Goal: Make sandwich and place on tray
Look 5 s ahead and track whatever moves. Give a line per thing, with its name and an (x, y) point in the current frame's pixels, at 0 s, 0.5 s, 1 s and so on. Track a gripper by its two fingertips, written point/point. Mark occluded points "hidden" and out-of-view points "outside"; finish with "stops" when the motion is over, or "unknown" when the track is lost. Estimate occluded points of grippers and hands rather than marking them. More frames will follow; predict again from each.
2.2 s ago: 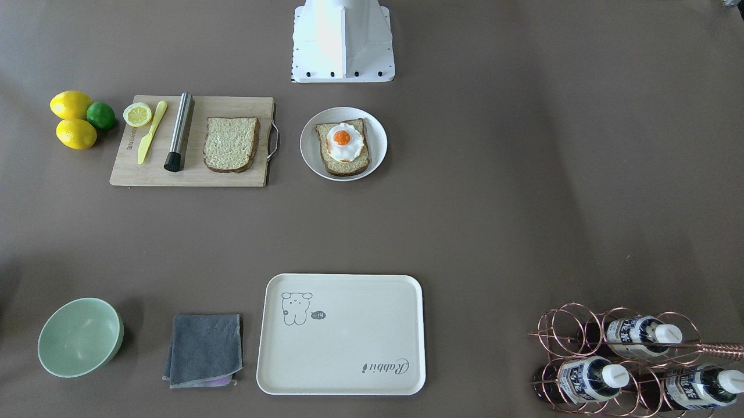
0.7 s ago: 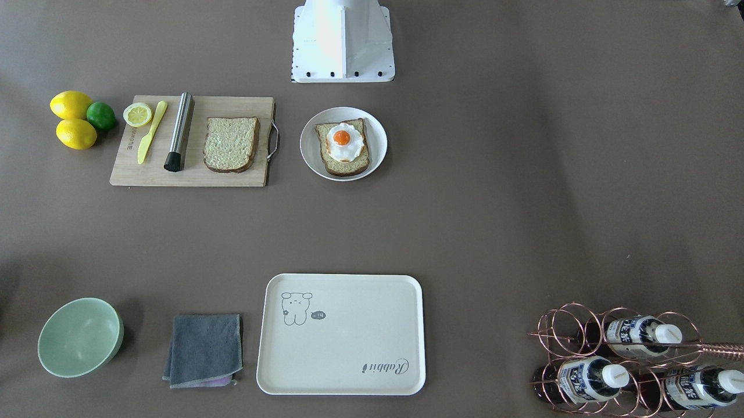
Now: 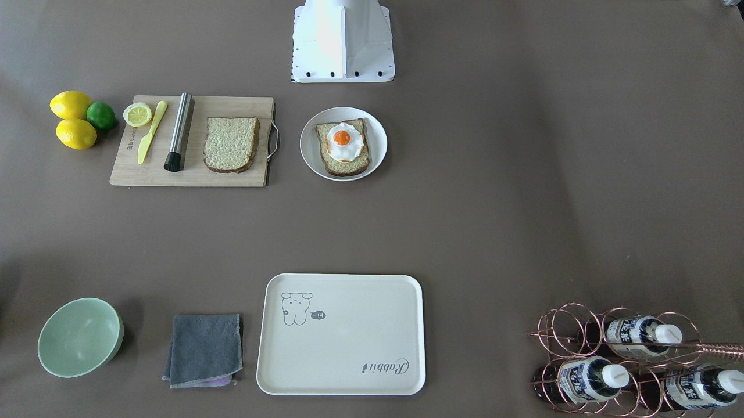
robot's left gripper: outside outside outside (686, 179)/(648, 160) (610, 190)/(574, 172) (568, 189)/(533, 172) (558, 190)/(524, 173) (550, 193)/(515, 176) stops
robot's right gripper: outside outside outside outside (60, 144)/(20, 149) (159, 157)/(121, 159) (210, 152)/(176, 153) (214, 145)/(183, 148) (216, 143)/(190, 146) (217, 146)/(192, 148) (220, 146)/(196, 148)

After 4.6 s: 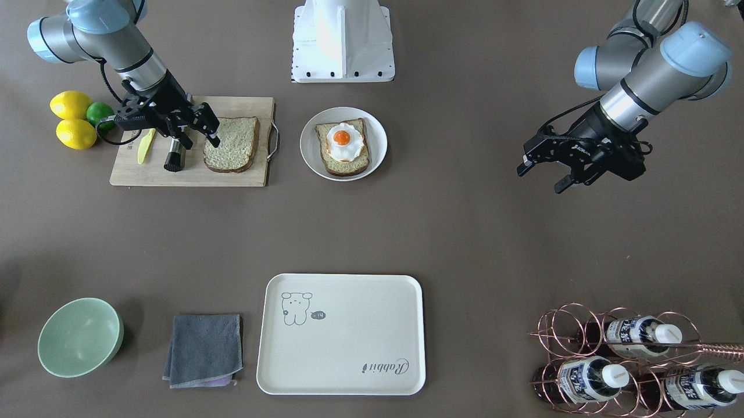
plain bread slice: (231, 144) (231, 144) (231, 144) (232, 144) (255, 139) (279, 134) (316, 127) (342, 124) (344, 130) (346, 135) (347, 137)
robot's right gripper: (218, 146)/(193, 148) (220, 147)/(196, 148) (219, 147)/(200, 149) (213, 148)/(211, 149) (216, 139)/(214, 139) (242, 136)/(241, 137) (306, 121)/(305, 121) (324, 128)/(323, 128) (330, 137)/(328, 138) stops

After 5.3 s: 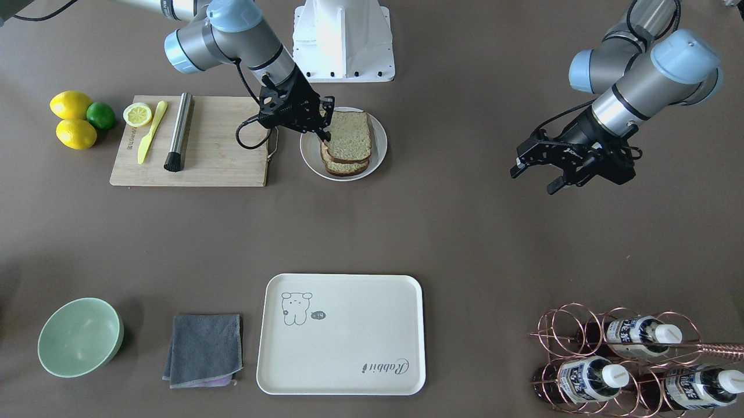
robot's left gripper: (541, 195)/(507, 179) (539, 194)/(505, 179) (538, 194)/(503, 178) (536, 194)/(501, 178) (509, 185)/(475, 173) (466, 170)/(433, 159) (403, 151)/(368, 139) (382, 139)/(347, 126) (385, 141)/(350, 129) (399, 146)/(365, 135) (394, 150)/(371, 143)
robot's right gripper: (328, 140)/(327, 140) (326, 143)/(325, 144) (330, 144)/(319, 147) (338, 136)/(305, 147) (301, 158)/(264, 164) (219, 183)/(179, 184) (100, 178)/(55, 180) outside outside outside outside

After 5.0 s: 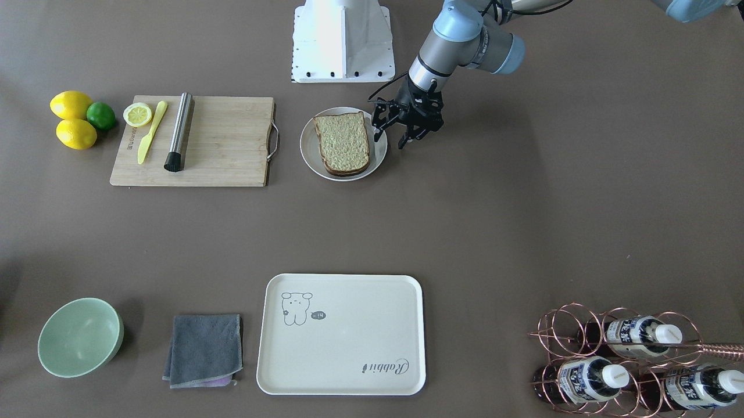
plain bread slice: (343, 143) (342, 140) (340, 138) (339, 142) (338, 174) (335, 240) (334, 290) (335, 328) (335, 339) stops
round white plate: (343, 144) (342, 142) (341, 141) (341, 146) (340, 177) (339, 241) (339, 291) (339, 329) (340, 340) stops
bread slice with egg topping: (343, 147) (342, 145) (340, 143) (339, 148) (339, 179) (337, 243) (336, 291) (337, 328) (337, 339) stops
robot's left gripper: (394, 150)/(371, 143) (392, 150)/(370, 143) (380, 148)/(377, 147) (376, 151)/(375, 150) (384, 181)/(382, 181) (383, 236)/(381, 236) (381, 292)/(379, 293) (383, 326)/(382, 326) (391, 330)/(377, 332) (446, 274)/(407, 273) (535, 206)/(497, 199)

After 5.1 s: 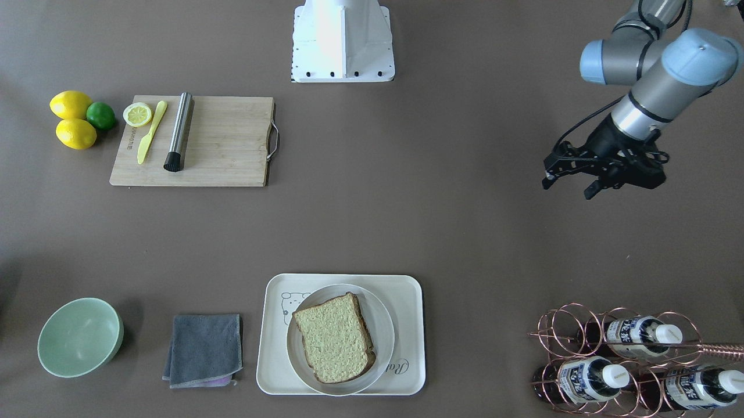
robot's left gripper: (576, 201)/(537, 191) outside/(695, 180) outside outside outside outside stops

